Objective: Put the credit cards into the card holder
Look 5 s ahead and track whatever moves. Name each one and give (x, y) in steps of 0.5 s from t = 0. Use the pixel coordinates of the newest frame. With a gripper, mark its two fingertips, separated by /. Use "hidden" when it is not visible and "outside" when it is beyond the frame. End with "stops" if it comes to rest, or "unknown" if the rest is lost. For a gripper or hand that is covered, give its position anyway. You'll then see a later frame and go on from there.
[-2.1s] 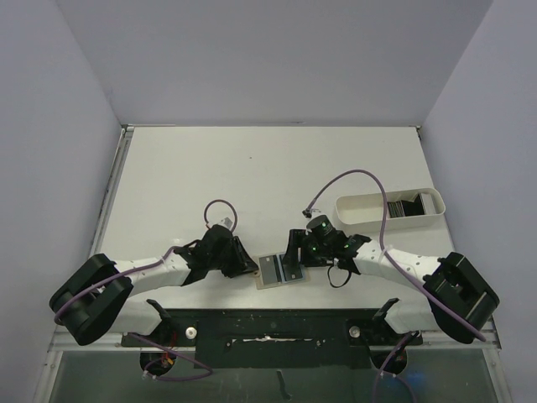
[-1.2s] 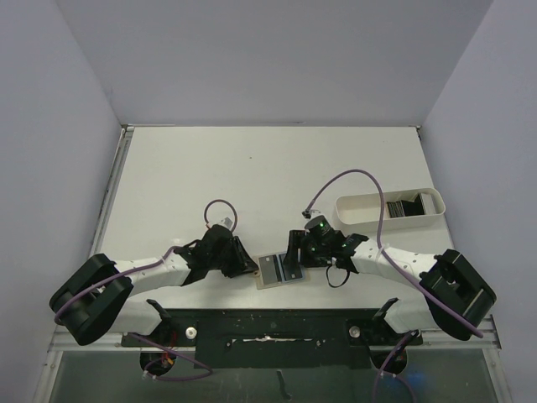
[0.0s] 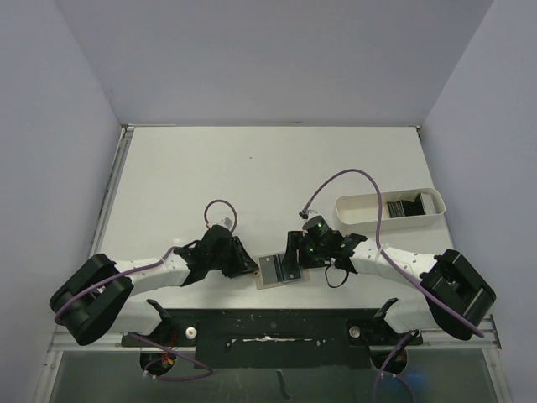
robot's left gripper: (254, 270)/(257, 268) (254, 270)/(257, 268) (254, 270)/(257, 268) (253, 270)/(256, 268) (252, 263)/(258, 260) (248, 238)/(266, 237) (235, 241)/(254, 244) (230, 240)/(249, 244) (227, 238)/(246, 241) stops
robot's right gripper: (284, 263)/(298, 263) (276, 261)/(291, 261) (270, 258)/(283, 258) (285, 258)/(297, 258) (293, 247)/(307, 247) (343, 191)/(359, 192) (398, 192)/(414, 192) (410, 202)/(424, 201) (415, 203)/(430, 202) (420, 205)/(431, 203) (424, 204)/(431, 203)

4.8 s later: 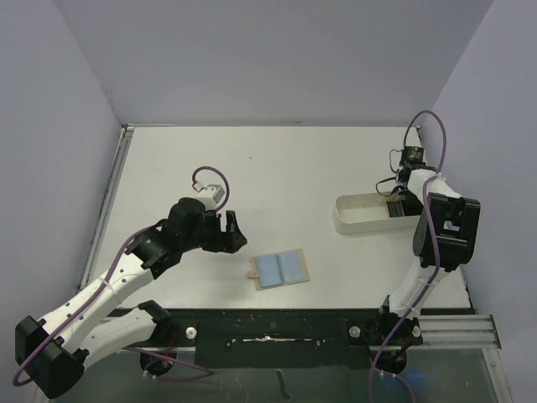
black credit card: hidden hidden hidden hidden hidden hidden hidden hidden (283, 248) (282, 258) (281, 263)
robot's left gripper: (226, 237)/(245, 240) (224, 236)/(244, 238) (224, 235)/(244, 238) (224, 236)/(244, 238) (224, 237)/(244, 240) (230, 243)/(247, 244) (241, 252)/(252, 249) (251, 264)/(254, 263) (254, 267)/(254, 267) (251, 270)/(252, 270) (250, 271)/(251, 270)
robot's right gripper: (423, 204)/(432, 203) (424, 203)/(426, 203) (424, 200)/(424, 200) (419, 190)/(419, 190) (413, 187)/(413, 187) (386, 181)/(386, 181) (329, 207)/(329, 207) (294, 237)/(294, 237) (288, 244)/(288, 244) (287, 254)/(287, 254) (288, 260)/(288, 260)

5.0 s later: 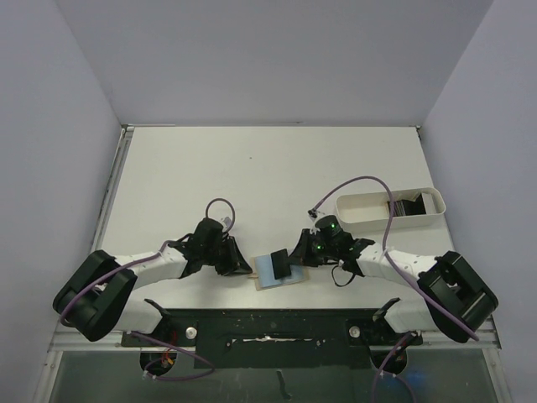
black credit card: (281, 264) (284, 265) (286, 266) (287, 267) (284, 269) (284, 268) (283, 266) (280, 268) (275, 269) (271, 270) (269, 270)
robot's right gripper: (288, 261)/(288, 261) (291, 262)/(291, 262) (294, 263)/(294, 263) (293, 264)/(293, 264) (291, 265)/(291, 265) (291, 263)/(291, 263) (290, 262)/(290, 262) (287, 265)/(287, 265) (280, 267)/(283, 267) (274, 268)/(277, 268) (274, 267)/(280, 268)

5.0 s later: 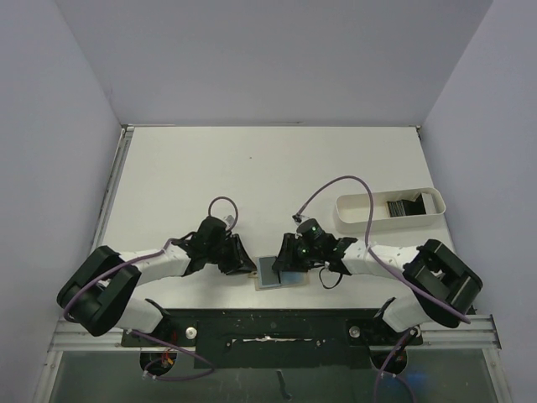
robot's left gripper: (252, 270)/(255, 268) (244, 252)/(261, 247) (234, 246)/(252, 246) (231, 246)/(250, 248) (230, 245)/(249, 247) (228, 244)/(247, 245) stops
robot's right gripper: (274, 267)/(280, 268) (293, 224)/(307, 225) (367, 193)/(383, 194) (409, 203)/(424, 201) (415, 205)/(429, 203) (419, 208)/(431, 207) (424, 206)/(432, 205) stops

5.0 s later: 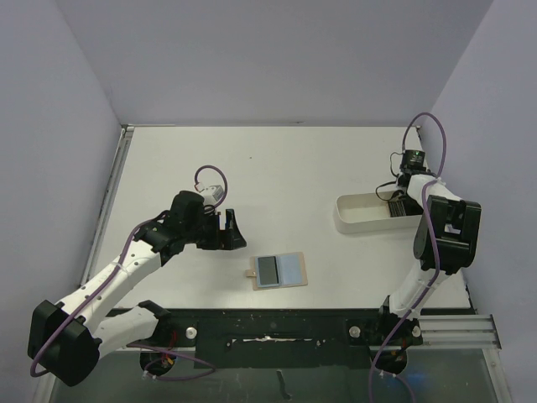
black credit card: hidden hidden hidden hidden hidden hidden hidden (335, 209) (315, 226) (287, 244) (270, 238)
robot's left gripper: (226, 242)/(245, 243) (226, 242)/(245, 243) (226, 242)/(245, 243) (226, 242)/(245, 243) (226, 243)/(245, 243) (226, 243)/(246, 244) (225, 243)/(244, 243) (234, 242)/(249, 239) (247, 248)/(254, 240) (249, 253)/(255, 243) (254, 246)/(255, 237)
robot's right gripper: (425, 203)/(430, 203) (426, 202)/(429, 201) (427, 199)/(428, 199) (427, 196)/(427, 196) (425, 195)/(425, 195) (418, 192)/(418, 192) (408, 183)/(408, 183) (364, 186)/(364, 186) (318, 221)/(318, 221) (291, 239)/(291, 239) (277, 231)/(277, 231)

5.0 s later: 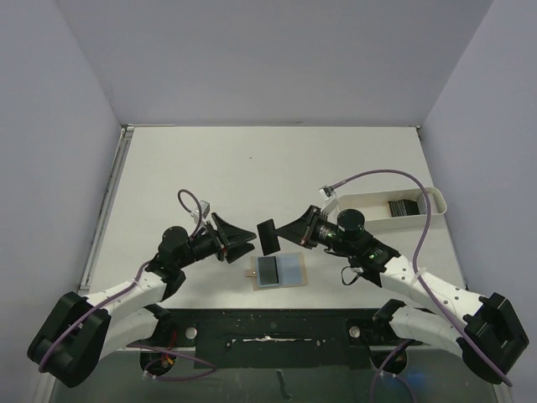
black credit card: (268, 238) (264, 243) (257, 245) (251, 246) (254, 257) (265, 261) (269, 267) (270, 270) stops
robot's left gripper: (254, 245)/(255, 236) (256, 238)/(256, 236) (253, 240)/(253, 240) (247, 242)/(247, 242) (251, 250)/(251, 250) (263, 253)/(263, 253) (266, 260)/(266, 260) (266, 263)/(266, 263) stops
robot's right gripper: (276, 231)/(276, 231) (271, 237)/(271, 237) (276, 244)/(281, 246) (297, 248)/(307, 250) (299, 256)/(309, 257) (294, 263)/(301, 264) (294, 266)/(299, 266) (292, 270)/(297, 271) (295, 266)/(303, 266) (298, 272)/(302, 272) (298, 273)/(302, 273)

